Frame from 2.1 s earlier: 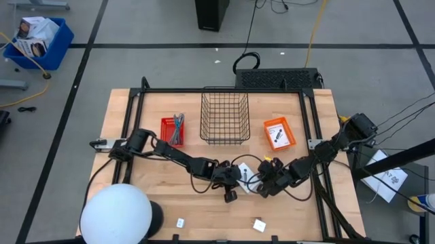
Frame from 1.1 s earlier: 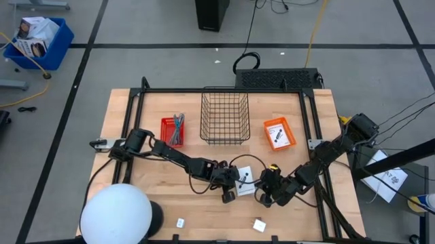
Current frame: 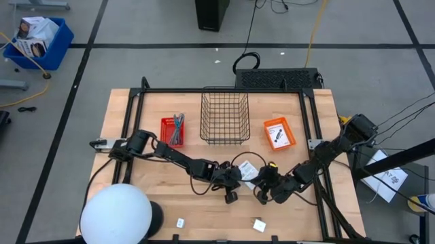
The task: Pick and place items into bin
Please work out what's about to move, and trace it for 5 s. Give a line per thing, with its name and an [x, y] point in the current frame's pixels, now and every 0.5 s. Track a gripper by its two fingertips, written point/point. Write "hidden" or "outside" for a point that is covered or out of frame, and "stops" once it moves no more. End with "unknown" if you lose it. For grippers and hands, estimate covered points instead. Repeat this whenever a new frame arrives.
white product box: [250, 175] [251, 175] [250, 176] [248, 181] [247, 185] [245, 185] [246, 184] [251, 180] [251, 180] [247, 186] [245, 190]
robot's right gripper: [250, 181]/[250, 181] [258, 169]/[258, 169] [257, 172]/[257, 172] [254, 178]/[254, 178] [253, 185]/[253, 185] [252, 183]/[252, 183] [249, 182]/[249, 182] [258, 175]/[258, 175] [259, 177]/[259, 177] [252, 181]/[252, 181] [250, 184]/[250, 184]

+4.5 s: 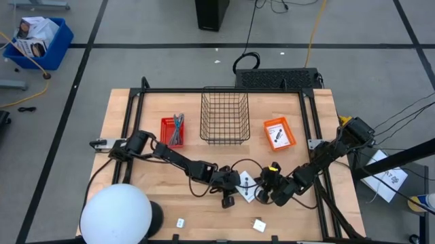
robot's left gripper: [239, 189]/[239, 189] [237, 193]/[237, 193] [237, 194]/[237, 194] [240, 190]/[240, 191] [246, 194]/[246, 194] [248, 190]/[248, 190] [245, 192]/[245, 193] [245, 192]/[245, 193] [245, 192]/[245, 193] [243, 192]/[243, 193] [241, 192]/[241, 193]
robot's right gripper: [252, 181]/[252, 181] [250, 184]/[250, 184] [249, 186]/[249, 186] [247, 190]/[247, 190] [250, 186]/[250, 186] [249, 187]/[249, 187] [247, 188]/[247, 188] [247, 188]/[247, 188] [247, 186]/[247, 186] [248, 184]/[248, 184] [250, 182]/[250, 182]

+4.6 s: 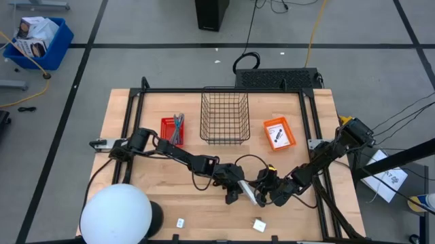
white product box: [249, 192] [249, 192] [249, 192] [249, 192] [249, 192] [249, 192] [249, 192] [249, 192] [249, 191] [254, 187] [267, 171]
robot's left gripper: [243, 192]/[243, 193] [240, 192]/[241, 193] [240, 191]/[240, 192] [235, 187]/[235, 188] [213, 170]/[213, 172] [206, 169]/[206, 171] stops
robot's right gripper: [248, 184]/[248, 184] [253, 179]/[253, 179] [262, 174]/[262, 174] [261, 176]/[261, 176] [255, 178]/[255, 177] [250, 178]/[253, 170] [248, 183]/[254, 175] [247, 189]/[254, 181] [247, 193]/[253, 184] [250, 189]/[252, 187] [262, 172]/[263, 171]

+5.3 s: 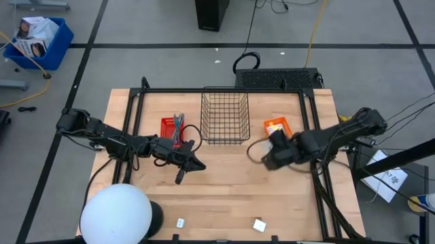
white product box: [278, 153] [279, 136] stops
robot's right gripper: [273, 151]/[274, 150] [282, 126]/[284, 125] [279, 127]/[280, 126] [279, 130]/[282, 129] [278, 129]/[286, 126] [275, 126]/[282, 123] [269, 140]/[274, 135] [259, 173]/[261, 164] [266, 196]/[268, 188] [255, 201]/[257, 194] [250, 217]/[252, 210]

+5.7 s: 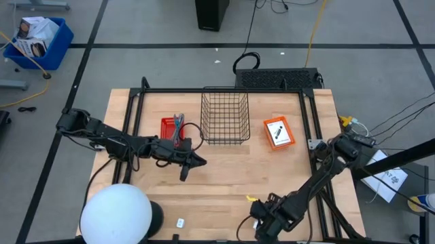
white square charger: [259, 226] [253, 223] [247, 220] [241, 217] [234, 214] [234, 214] [234, 214] [234, 214] [233, 213] [233, 211] [242, 196]
robot's left gripper: [207, 162]/[207, 164] [207, 161]/[207, 163] [207, 162]/[207, 163] [207, 163]/[207, 164] [207, 162]/[207, 163] [206, 168]/[205, 169] [203, 178]/[203, 179] [205, 172]/[205, 173] stops
robot's right gripper: [259, 226]/[263, 215] [259, 232]/[262, 223] [256, 229]/[259, 219] [256, 220]/[259, 212] [248, 214]/[248, 204] [241, 215]/[242, 205] [242, 216]/[243, 206] [240, 214]/[240, 214] [234, 218]/[234, 218] [235, 212]/[235, 212] [242, 195]/[242, 195]

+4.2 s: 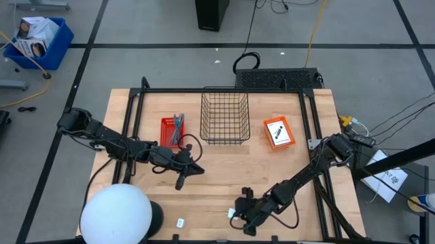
white square charger: [233, 213] [233, 209] [247, 186] [249, 186] [249, 185] [249, 185] [249, 185] [249, 185] [249, 186] hidden hidden
robot's right gripper: [233, 216]/[233, 216] [237, 207]/[237, 207] [247, 188]/[247, 188] [248, 189]/[248, 184] [245, 195]/[249, 181] [243, 193]/[248, 180] [248, 191]/[252, 178] [249, 188]/[253, 175] [246, 191]/[249, 178] [247, 193]/[250, 180] [247, 188]/[248, 180]

